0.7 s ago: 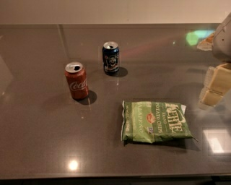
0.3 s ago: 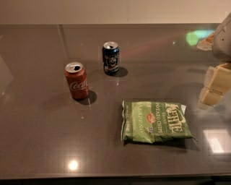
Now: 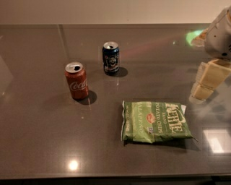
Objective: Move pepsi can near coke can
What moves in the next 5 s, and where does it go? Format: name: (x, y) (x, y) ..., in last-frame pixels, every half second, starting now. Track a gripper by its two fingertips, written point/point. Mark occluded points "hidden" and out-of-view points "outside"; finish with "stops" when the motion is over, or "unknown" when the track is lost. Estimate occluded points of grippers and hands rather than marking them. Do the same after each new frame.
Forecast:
blue Pepsi can: (111, 58) (111, 58) (111, 58) (111, 58) (111, 58) (111, 58) (111, 58) (111, 58) (112, 57) (112, 59) (112, 66)
robot gripper: (194, 102)/(192, 43) (175, 90)/(176, 38) (155, 81)/(160, 36) (136, 74)/(143, 35) (123, 70)/(131, 35) (114, 67)/(122, 35) (111, 64)/(119, 37) (110, 61)/(117, 39) (110, 59)/(115, 43) (112, 60)/(115, 46) (112, 68)/(115, 51)

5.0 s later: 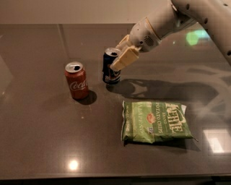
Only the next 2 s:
blue Pepsi can: (112, 66) (109, 75) (105, 77) (102, 77) (101, 78)
robot gripper: (112, 68)/(115, 51) (110, 76)/(112, 58) (106, 79)/(107, 59) (104, 81)/(104, 58) (107, 88)/(102, 53)

